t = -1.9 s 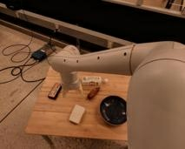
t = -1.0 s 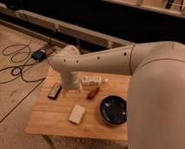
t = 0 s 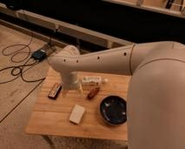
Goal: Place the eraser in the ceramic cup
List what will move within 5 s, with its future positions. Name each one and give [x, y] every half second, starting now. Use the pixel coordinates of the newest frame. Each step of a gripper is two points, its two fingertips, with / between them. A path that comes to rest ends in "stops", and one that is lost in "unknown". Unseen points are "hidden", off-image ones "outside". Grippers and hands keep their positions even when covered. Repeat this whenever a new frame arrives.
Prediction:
robot's right gripper: [65, 99]/[83, 96] [65, 99]/[83, 96] [65, 99]/[83, 96] [65, 99]/[83, 96] [65, 99]/[83, 97] [69, 104]/[87, 103] [69, 108]/[87, 109] [69, 108]/[86, 109] [69, 113]/[86, 113] [69, 115]/[86, 114] [70, 115]/[86, 114]

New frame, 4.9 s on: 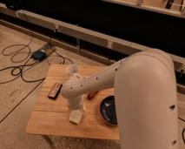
white rectangular eraser: [77, 114] [77, 114] [77, 114] [77, 114] [77, 113] [76, 112] [73, 102] [71, 92] [71, 82] [71, 75] [72, 75]
robot's right gripper: [70, 115]/[86, 114] [70, 114]/[86, 114] [70, 112]/[86, 113] [71, 113]/[86, 114] [75, 114]/[82, 114] [77, 111]/[78, 111] [73, 103]/[74, 103] [70, 92]/[72, 92] [69, 82]/[70, 82] [68, 74]/[70, 73] [68, 73]/[70, 73]

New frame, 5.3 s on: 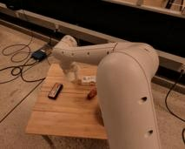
white rectangular eraser: [72, 75] [73, 75] [71, 69] [69, 64] [67, 60] [67, 59] [67, 59] [69, 60] [71, 61] [72, 63] [73, 65]
robot's right gripper: [69, 73]/[70, 73] [70, 73]/[71, 73] [68, 68]/[69, 67] [66, 63]/[67, 63] [65, 59]/[66, 58] [65, 59]/[66, 58] [65, 59]/[66, 58] [67, 58]/[68, 58] [68, 59]/[69, 59] [66, 63]/[72, 60] [63, 66]/[76, 60]

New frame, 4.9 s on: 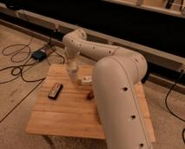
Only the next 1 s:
white rectangular eraser: [73, 64] [73, 66] [73, 69]

